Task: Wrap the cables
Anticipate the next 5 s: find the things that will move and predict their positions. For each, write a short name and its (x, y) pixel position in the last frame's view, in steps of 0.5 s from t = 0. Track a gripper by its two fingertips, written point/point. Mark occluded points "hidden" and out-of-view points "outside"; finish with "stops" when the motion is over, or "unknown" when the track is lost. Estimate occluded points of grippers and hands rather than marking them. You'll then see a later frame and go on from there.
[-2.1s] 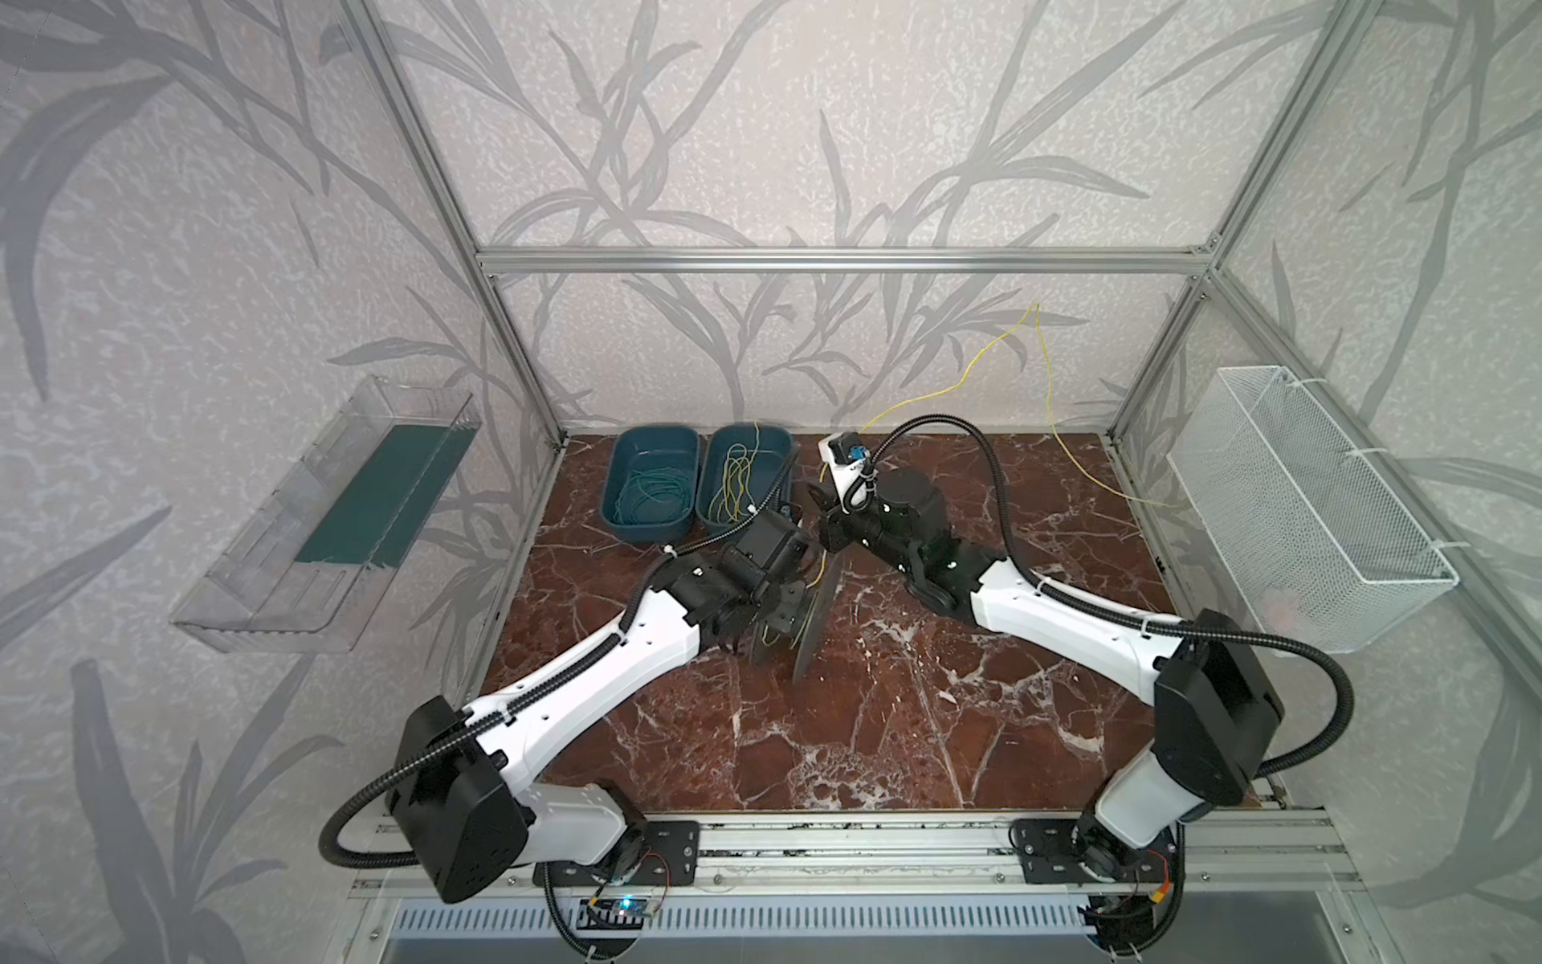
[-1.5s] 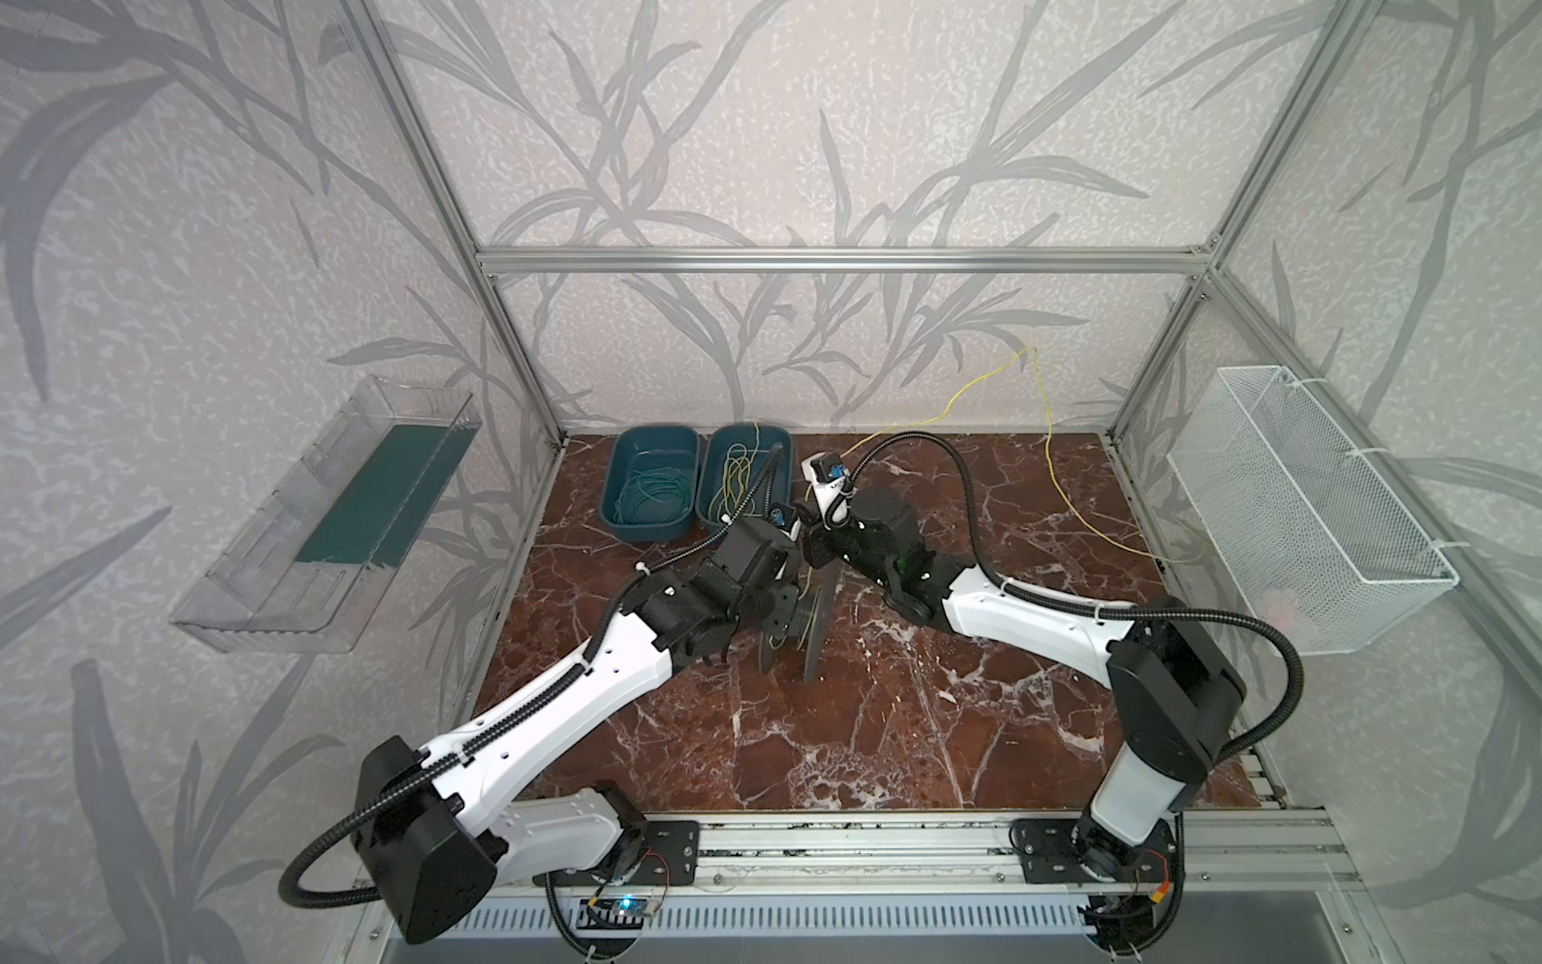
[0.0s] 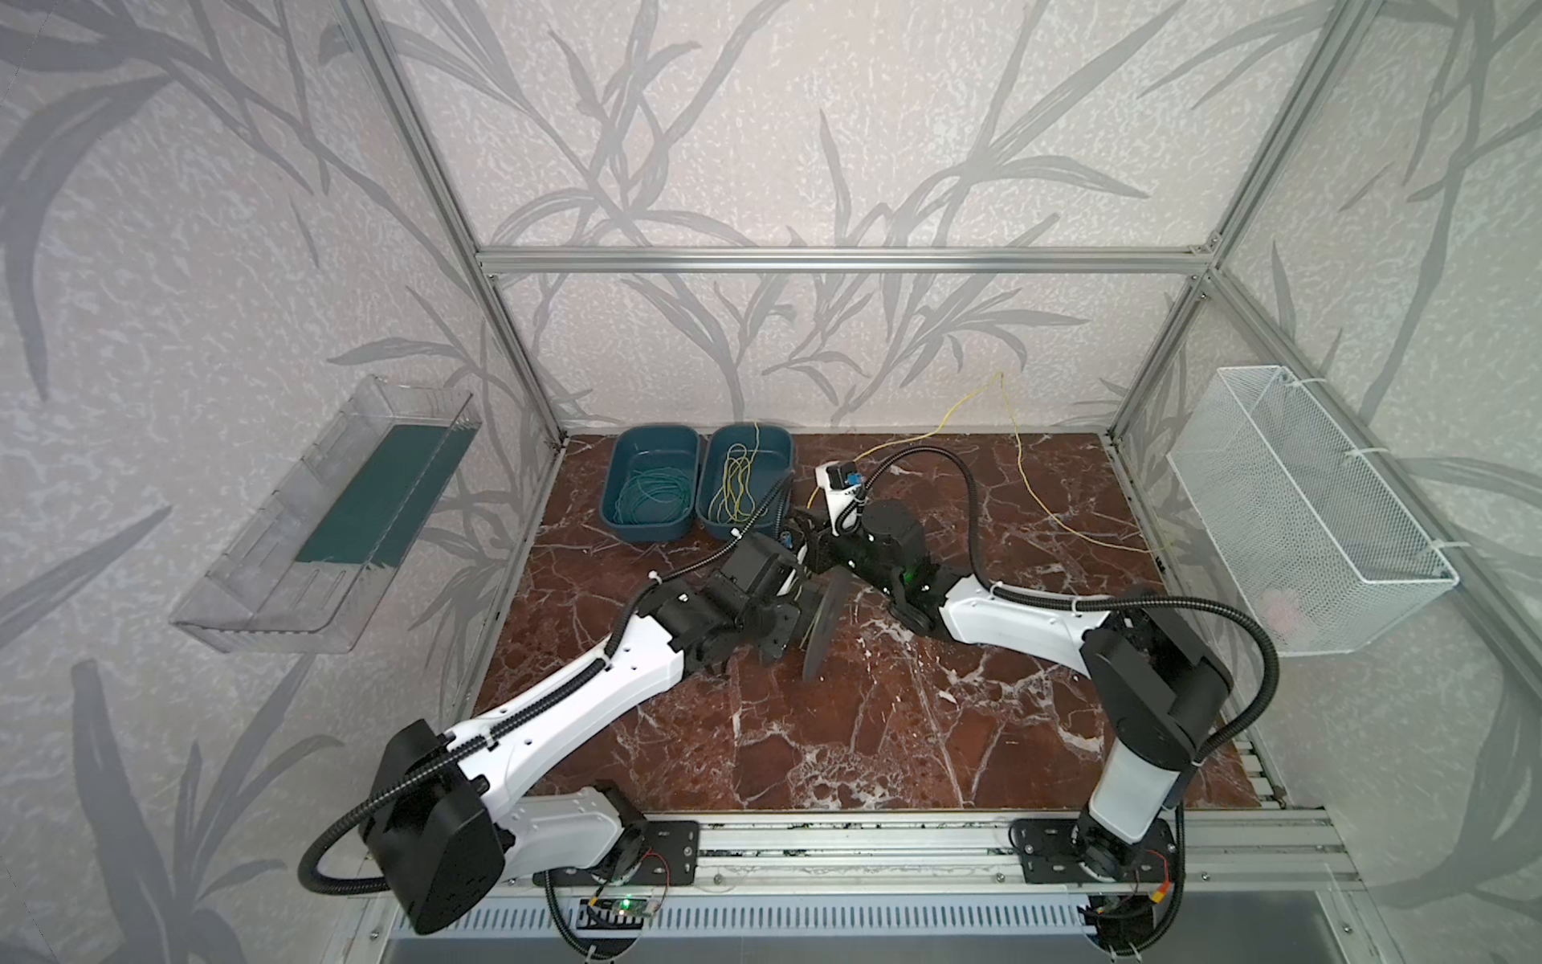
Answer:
grey spool: (802, 610) (801, 609) (797, 608) (790, 606) (775, 598) (759, 592) (748, 588) (744, 581) (740, 574) (752, 475) (704, 355)
long yellow cable: (983, 436) (981, 439) (970, 455) (953, 462) (922, 460) (899, 459) (890, 459) (886, 456) (882, 453) (875, 410) (838, 362)
robot's left gripper: (779, 610)/(787, 614) (781, 613)/(783, 613) (772, 609)/(773, 610) (766, 602)/(767, 602) (750, 596)/(751, 596) (727, 593)/(728, 593) (714, 589)/(715, 589) (715, 581)/(716, 581) (708, 568)/(709, 568) (709, 476)/(711, 476) (662, 362)/(664, 362)
robot's right gripper: (793, 513)/(793, 513) (793, 512)/(793, 512) (786, 515)/(804, 507) (804, 504)/(834, 492) (869, 481)/(905, 467) (973, 471)/(1019, 466) (980, 482)/(1017, 478) (979, 481)/(1002, 479) (996, 499)/(997, 499) (969, 507)/(969, 507) (922, 516)/(923, 516)

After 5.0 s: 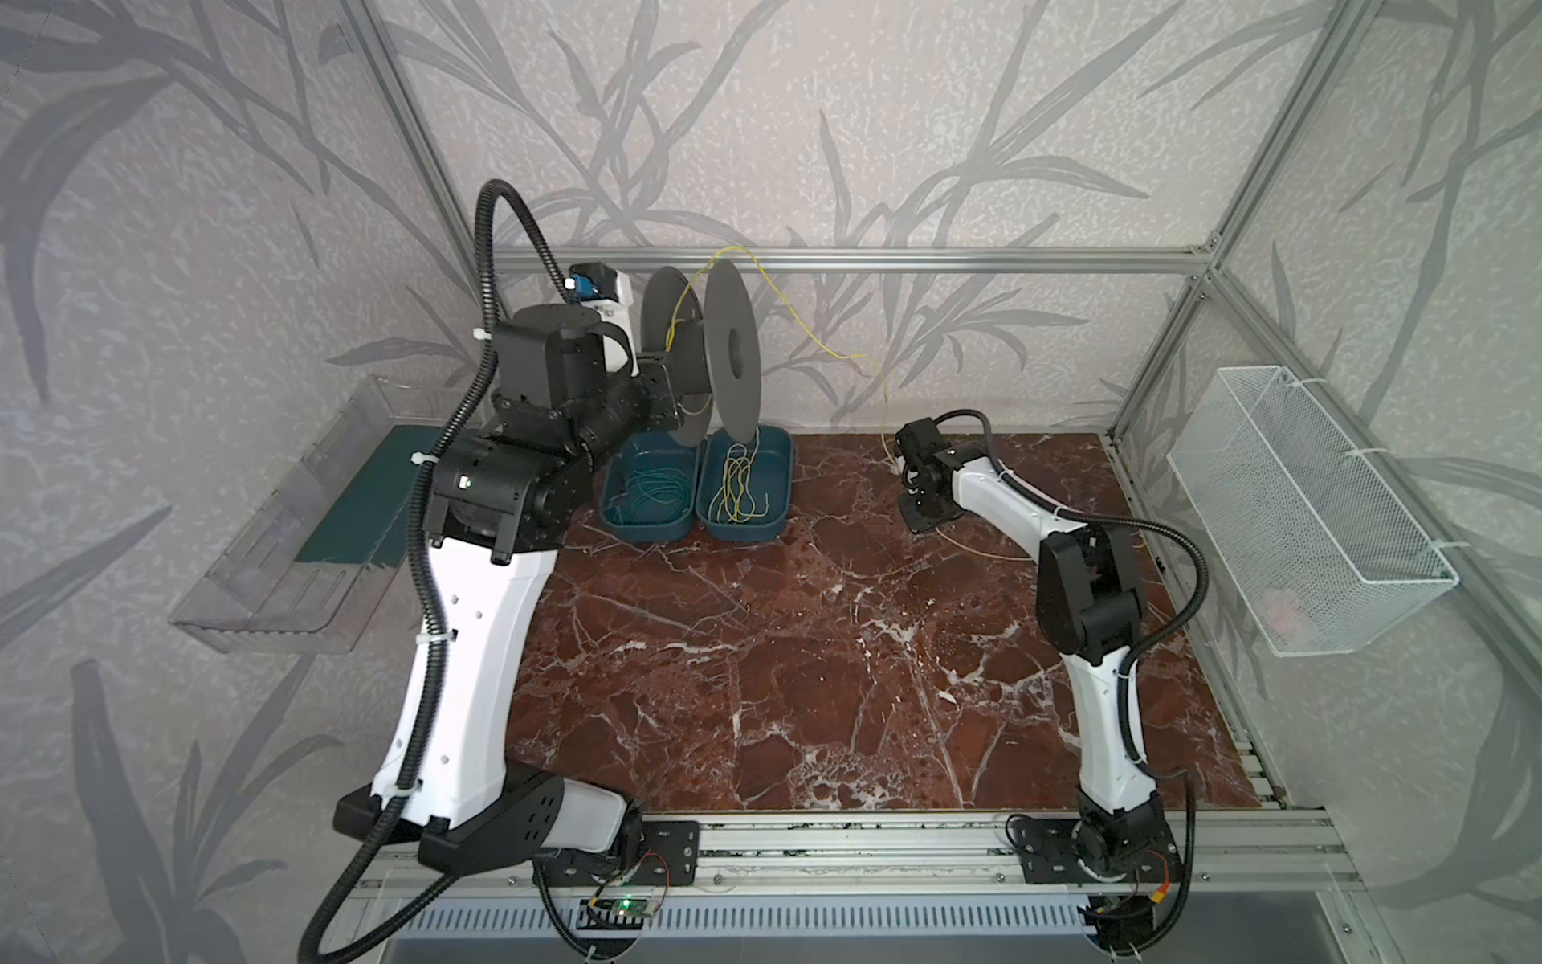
grey spool: (703, 354) (655, 306) (658, 325) (696, 376) (672, 308) (668, 324) (675, 354) (716, 426) (754, 510) (749, 566) (767, 422)
long yellow cable: (838, 361) (776, 381) (790, 374) (800, 357) (783, 415) (773, 463) (773, 486) (826, 452) (886, 432) (872, 477) (832, 437)
robot's left gripper: (662, 362)/(664, 362) (616, 325)/(617, 324) (617, 343)/(618, 342) (645, 393)/(646, 393) (621, 335)/(622, 334) (593, 325)/(594, 324) (656, 354)/(657, 354) (705, 424)/(707, 424) (739, 526)/(740, 527) (715, 555)/(715, 556) (733, 420)/(734, 421)
robot's right gripper: (922, 516)/(923, 516) (851, 559)/(851, 559) (875, 543)/(875, 543) (881, 506)/(882, 506) (863, 580)/(864, 580) (838, 601)/(838, 601) (845, 579)/(846, 578) (906, 440)/(907, 440) (1024, 325)/(1024, 325) (1007, 394)/(1007, 394) (941, 463)/(941, 463)

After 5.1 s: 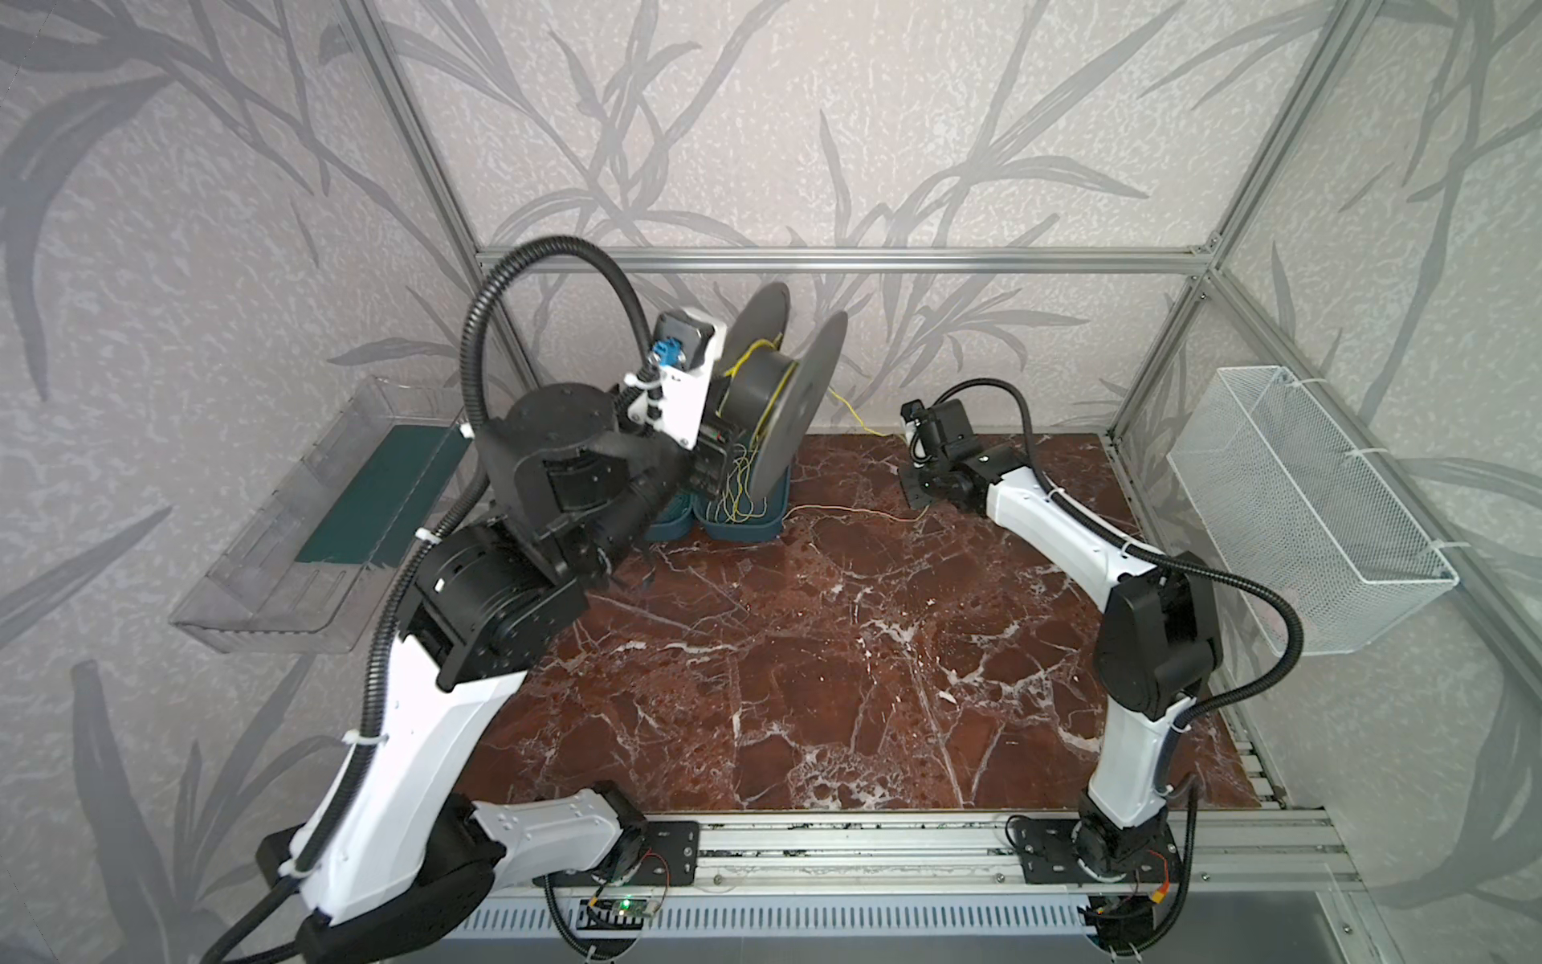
grey spool: (771, 393) (747, 313) (780, 352) (819, 412) (819, 493) (820, 549) (822, 539) (822, 529) (827, 515) (837, 498) (818, 500)
long yellow cable: (824, 429) (796, 433) (804, 460) (819, 487) (848, 501) (867, 518) (857, 534) (847, 545) (874, 521) (925, 472) (910, 470)
teal bin with green cable: (653, 482) (619, 472) stops
teal bin with yellow cable: (747, 482) (716, 477) (716, 477) (716, 477) (716, 477) (716, 477) (716, 477) (716, 477) hidden hidden hidden
robot's left gripper: (723, 375)/(724, 375) (705, 285)/(706, 285) (749, 309)/(750, 309) (802, 384)/(803, 384) (804, 463)/(805, 464) (815, 528)/(816, 529) (801, 514)/(802, 515) (795, 496)/(796, 497) (805, 497)/(806, 497) (804, 462)/(805, 463) (784, 452)/(786, 453)
robot's right gripper: (917, 477)/(917, 477) (859, 548)/(859, 548) (876, 570)/(876, 570) (900, 534)/(900, 533) (967, 421)/(968, 421) (939, 449)/(939, 449) (897, 504)/(897, 504) (908, 498)/(908, 498) (908, 534)/(915, 534) (923, 553)/(932, 555) (956, 554)/(978, 561)

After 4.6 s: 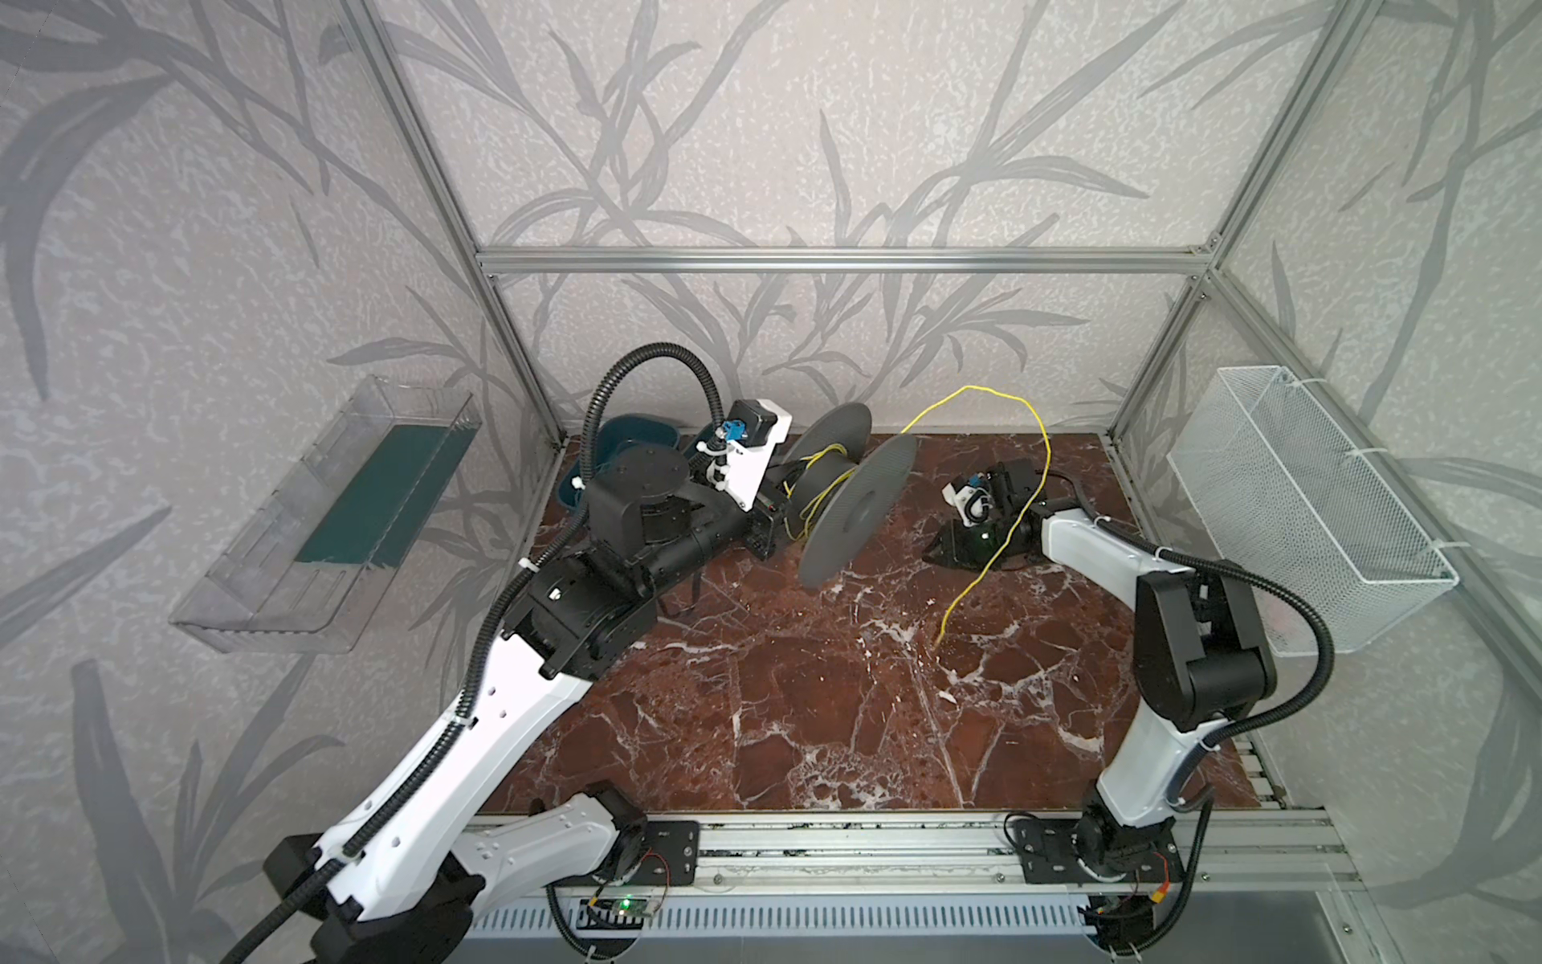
grey spool: (838, 494) (813, 502) (788, 509) (789, 505) (794, 500) (795, 496) (794, 494) (793, 494) (794, 494) (792, 491) (779, 471)
long yellow cable: (935, 463) (904, 471) (873, 480) (860, 478) (855, 472) (856, 465) (860, 463) (859, 463) (859, 463) (858, 460) (842, 453)
robot's left gripper: (804, 462)/(805, 463) (776, 450)/(777, 451) (761, 482)/(762, 482) (764, 475)/(765, 476) (770, 472)/(771, 472) (767, 466)/(768, 467) (766, 463)/(767, 464) (766, 463)/(767, 464) (768, 464)/(769, 464) (767, 463)/(768, 464) (746, 433)/(747, 434)
robot's right gripper: (923, 556)/(934, 559) (970, 553)/(993, 560) (988, 549)/(1012, 559) (956, 560)/(984, 565) (900, 596)/(926, 601) (910, 590)/(911, 590) (907, 589)/(920, 593) (924, 578)/(943, 581) (910, 590)/(933, 596) (909, 596)/(909, 596) (945, 584)/(945, 584)

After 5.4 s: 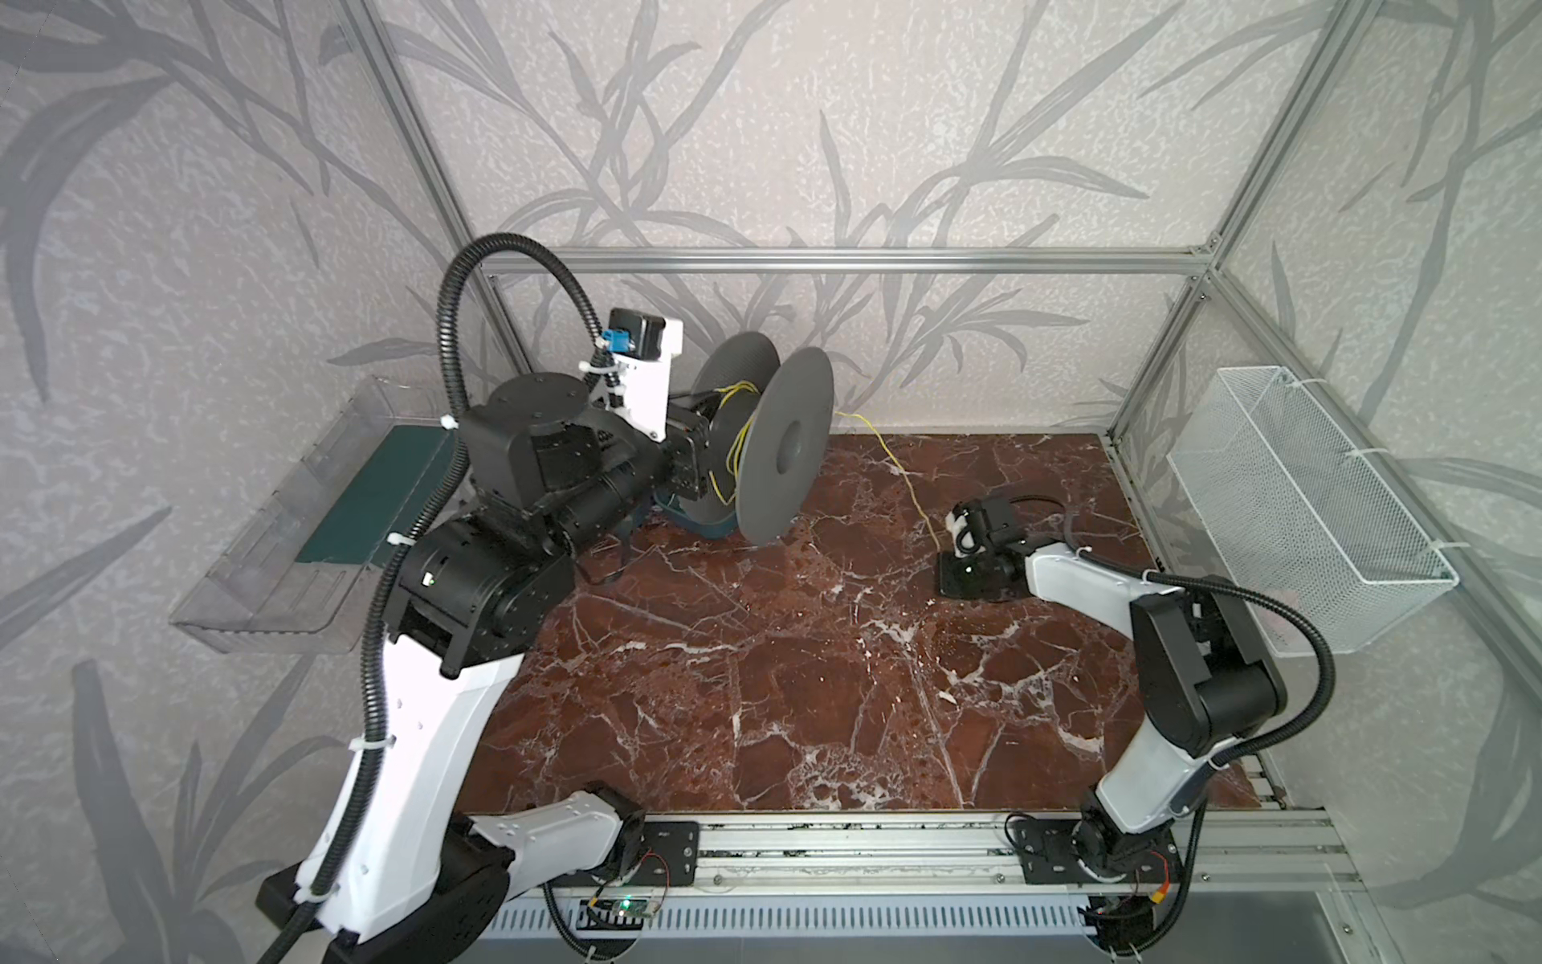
grey spool: (761, 439) (735, 359) (737, 364) (773, 389) (816, 458) (849, 530) (853, 529) (845, 516) (838, 525) (830, 553) (815, 573)
long yellow cable: (814, 448) (783, 427) (785, 448) (806, 471) (836, 496) (884, 521) (878, 533) (871, 527) (873, 513) (878, 517) (846, 553)
robot's left gripper: (714, 393)/(716, 393) (693, 324)/(695, 324) (710, 332)/(711, 332) (752, 356)/(753, 356) (806, 441)/(807, 442) (849, 489)/(850, 489) (847, 501)/(847, 501) (841, 484)/(842, 484) (841, 485)/(842, 485) (842, 538)/(843, 539) (814, 558)/(815, 559)
robot's right gripper: (936, 584)/(936, 584) (885, 660)/(885, 660) (871, 684)/(872, 683) (872, 644)/(872, 644) (900, 558)/(900, 557) (1001, 417)/(1001, 417) (957, 465)/(958, 465) (950, 486)/(950, 486) (954, 444)/(955, 444) (1012, 359)/(1012, 359) (957, 427)/(957, 427)

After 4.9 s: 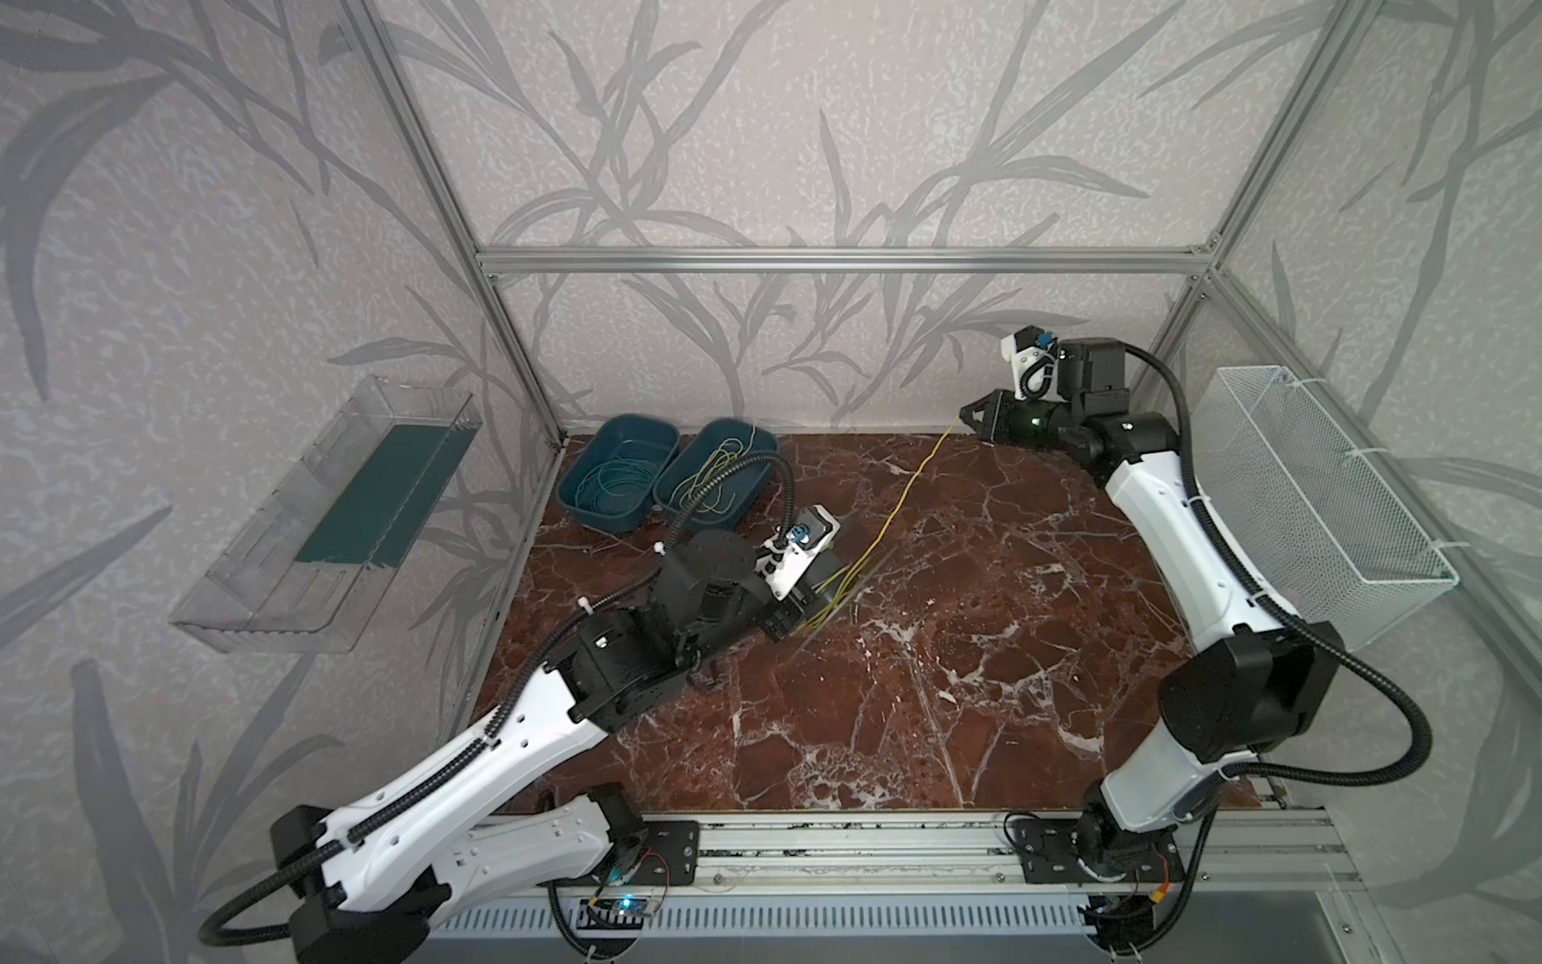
grey spool: (814, 586) (817, 523) (826, 429) (825, 400) (849, 415) (852, 459) (855, 504) (877, 520) (887, 541) (881, 560) (875, 570)
long yellow cable: (853, 562) (819, 518) (824, 443) (828, 421) (847, 433) (854, 467) (862, 506) (884, 517) (894, 538) (888, 558) (883, 569)
robot's left gripper: (818, 557)/(819, 558) (802, 488)/(803, 489) (787, 390)/(788, 390) (786, 380)/(787, 380) (818, 384)/(819, 384) (835, 426)/(837, 427) (842, 477)/(843, 477) (860, 497)/(861, 498) (877, 526)/(878, 526) (870, 556)/(871, 556) (873, 570)/(874, 570)
robot's right gripper: (965, 411)/(965, 411) (928, 486)/(928, 486) (897, 540)/(898, 540) (845, 540)/(845, 540) (856, 497)/(856, 496) (862, 482)/(862, 481) (875, 482)/(875, 482) (904, 485)/(905, 485) (920, 502)/(921, 502) (910, 533)/(911, 533) (907, 546)/(907, 546)

